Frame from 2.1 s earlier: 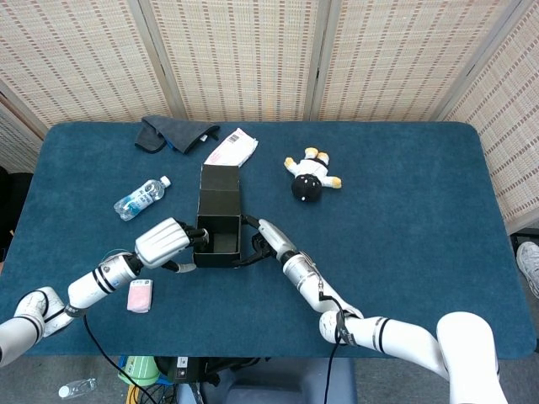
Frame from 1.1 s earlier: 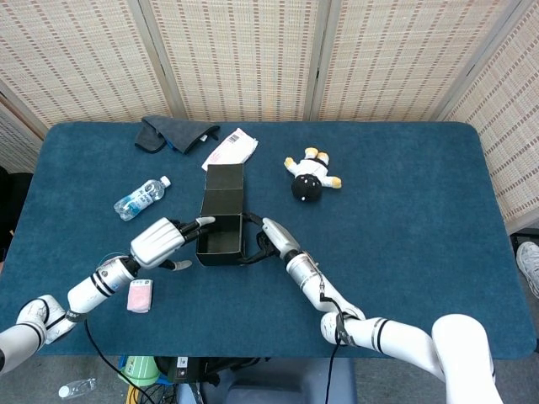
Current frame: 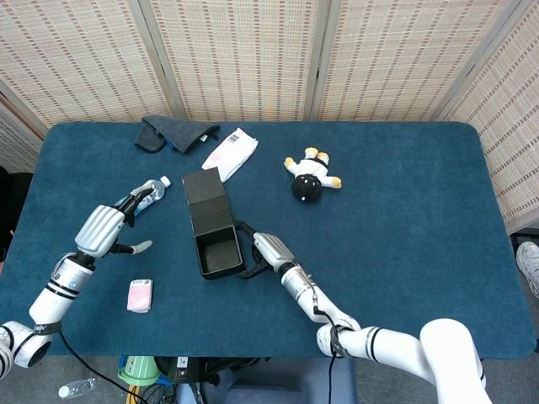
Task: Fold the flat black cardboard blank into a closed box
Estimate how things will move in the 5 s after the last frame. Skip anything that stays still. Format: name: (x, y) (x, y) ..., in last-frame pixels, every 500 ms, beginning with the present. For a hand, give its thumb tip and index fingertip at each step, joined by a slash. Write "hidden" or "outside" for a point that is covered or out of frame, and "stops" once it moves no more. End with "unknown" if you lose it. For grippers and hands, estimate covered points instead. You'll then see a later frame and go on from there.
black cardboard box: (214, 227) (216, 230) (216, 230) (217, 229) (218, 227) (222, 224) (224, 223) (226, 221) (224, 219) (221, 215) (230, 222)
left robot hand: (152, 243)/(154, 187) (157, 255)/(155, 201) (167, 276)/(167, 223) (185, 282)/(183, 231) (202, 275)/(196, 225) (204, 269)/(198, 220) (208, 266)/(201, 219) (211, 263)/(204, 222) (207, 262)/(203, 225) (200, 263)/(198, 221) (205, 273)/(206, 227)
right robot hand: (237, 274)/(234, 223) (254, 274)/(251, 219) (274, 255)/(278, 197) (282, 240)/(292, 184) (284, 239)/(296, 182) (284, 238)/(297, 182) (285, 238)/(298, 182) (286, 238)/(297, 183) (283, 240)/(294, 187) (277, 247)/(288, 194) (268, 230)/(276, 189)

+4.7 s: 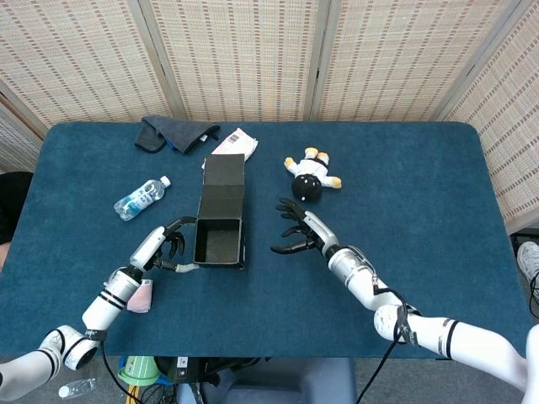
black cardboard box: (221, 215) (237, 226) (247, 232) (244, 243) (236, 241) (241, 236) (241, 233) (244, 246) (239, 255) (240, 264) (242, 267)
left robot hand: (199, 266)/(197, 221) (209, 278)/(211, 231) (216, 284)/(222, 237) (221, 282)/(223, 237) (219, 276)/(215, 230) (217, 281)/(219, 235) (218, 284)/(219, 238) (217, 286)/(223, 242) (215, 279)/(217, 239) (209, 274)/(211, 227) (202, 269)/(202, 221)
right robot hand: (270, 248)/(279, 199) (266, 217)/(275, 183) (261, 215)/(275, 187) (255, 225)/(257, 185) (250, 237)/(247, 192) (256, 225)/(263, 187) (256, 219)/(262, 183) (251, 223)/(247, 183) (242, 241)/(234, 196) (240, 256)/(231, 208) (250, 268)/(238, 214)

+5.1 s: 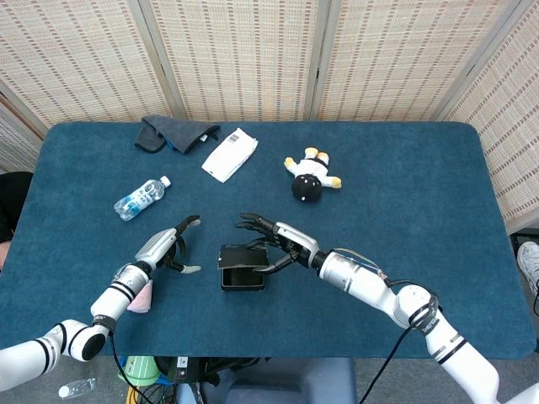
black cardboard box: (243, 267) (237, 270) (239, 275) (239, 277) (241, 278) (243, 273) (244, 268) stops
left robot hand: (200, 268)/(200, 221) (196, 264)/(195, 217) (192, 262)/(189, 215) (191, 261)/(187, 214) (193, 261)/(190, 215) (194, 262)/(190, 215) (193, 258)/(189, 212) (186, 248)/(181, 199) (171, 235)/(160, 182) (165, 233)/(154, 180) (151, 228)/(136, 175)
right robot hand: (253, 270)/(240, 215) (259, 280)/(243, 221) (249, 284)/(237, 227) (245, 289)/(238, 233) (250, 292)/(243, 234) (253, 290)/(244, 231) (254, 285)/(244, 228) (255, 282)/(243, 228) (255, 280)/(242, 228) (256, 279)/(242, 227) (276, 268)/(269, 212)

